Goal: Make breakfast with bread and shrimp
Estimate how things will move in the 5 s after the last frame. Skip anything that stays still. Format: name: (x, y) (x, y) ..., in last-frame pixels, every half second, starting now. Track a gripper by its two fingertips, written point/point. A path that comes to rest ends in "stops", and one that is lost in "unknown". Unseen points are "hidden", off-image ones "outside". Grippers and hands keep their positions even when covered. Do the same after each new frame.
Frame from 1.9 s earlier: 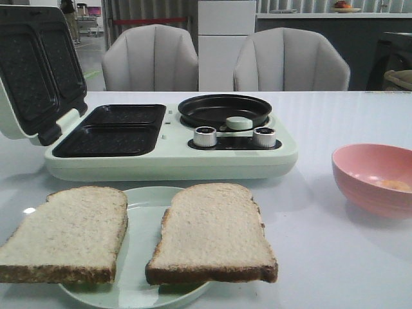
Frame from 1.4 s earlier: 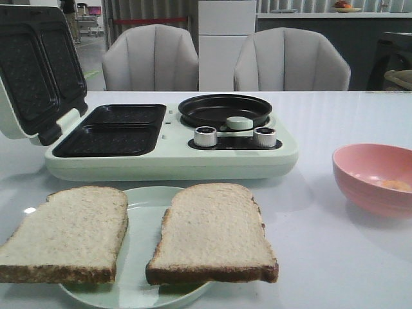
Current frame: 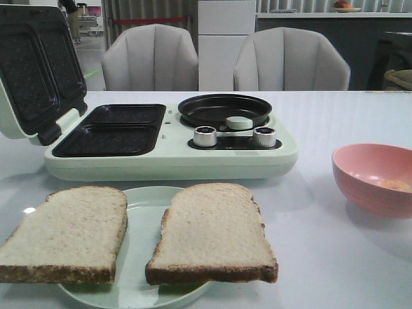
bread slice: (66, 235) (66, 235) (66, 235) (66, 235) (66, 235) (67, 219) (89, 105) (117, 40) (133, 51) (135, 76) (133, 103)
left gripper: outside outside outside (0, 216)/(12, 293) (33, 231)/(29, 293) (42, 216)/(35, 252) (45, 91)/(43, 117) (82, 19)/(82, 40) (117, 32)/(111, 50) (126, 61)/(119, 81) (129, 92)/(121, 114)

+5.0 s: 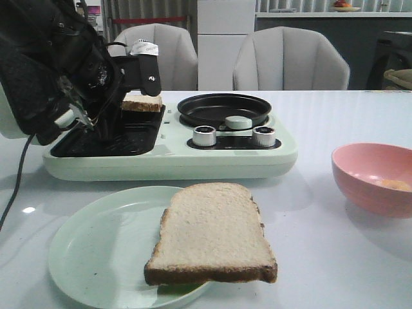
bread slice: (212, 234) (212, 234) (212, 234) (212, 234) (212, 234) (212, 234) (212, 234) (209, 234) (210, 197) (191, 118) (135, 80)
left gripper: (129, 93)/(121, 116) (130, 76)/(114, 97) (130, 66)/(109, 86) outside outside outside outside outside outside outside outside
right gripper: outside outside outside outside outside (328, 136)/(386, 171) (241, 234)/(300, 254) (222, 230)/(259, 243) (225, 179)/(253, 190) (210, 96)/(232, 107) (153, 62)/(172, 74)

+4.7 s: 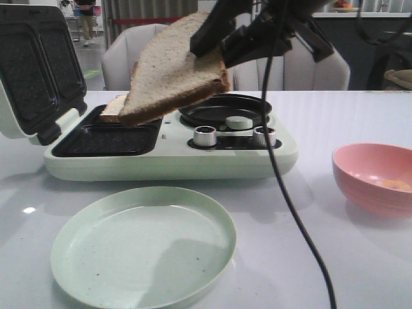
bread slice: (176, 70) (106, 88) (104, 113) (103, 135) stops
mint green sandwich maker lid: (36, 72) (36, 72) (36, 72) (36, 72) (36, 72) (36, 72) (36, 72) (36, 72) (38, 71) (77, 95) (109, 114)
right gripper: (196, 50)/(218, 62) (122, 72)/(138, 83) (136, 51)/(168, 62) (149, 33)/(194, 44) outside outside outside outside outside outside outside

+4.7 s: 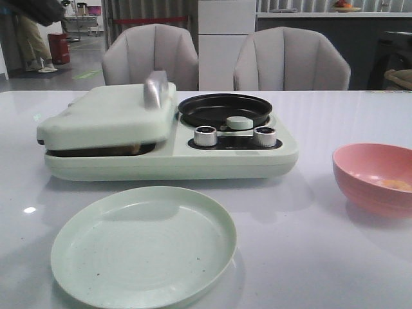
pink bowl: (382, 180) (382, 180) (382, 180) (382, 180) (382, 180) (382, 180) (384, 178) (384, 131) (320, 71) (257, 11) (239, 35)
shrimp pieces: (395, 186) (395, 186) (395, 186) (395, 186) (395, 186) (395, 186) (397, 185) (395, 138) hidden hidden (247, 60)

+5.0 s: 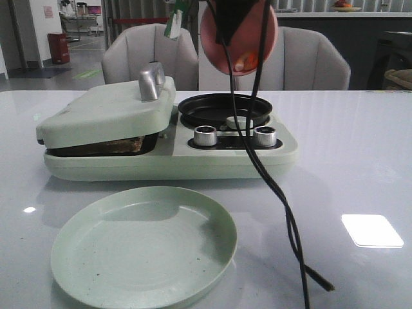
pink bowl: (239, 37) (246, 4) (234, 10) (221, 16) (233, 2) (228, 5) (233, 7) (270, 12) (383, 70) (393, 124) (404, 178)
shrimp pieces: (247, 62) (250, 28) (240, 36) (228, 43) (239, 22) (228, 38) (223, 86) (220, 117) stops
right gripper: (223, 42)/(222, 26) (227, 6)/(228, 1) (215, 16)/(216, 4) (202, 25)/(202, 8) outside (203, 12)/(206, 0) outside outside outside outside outside

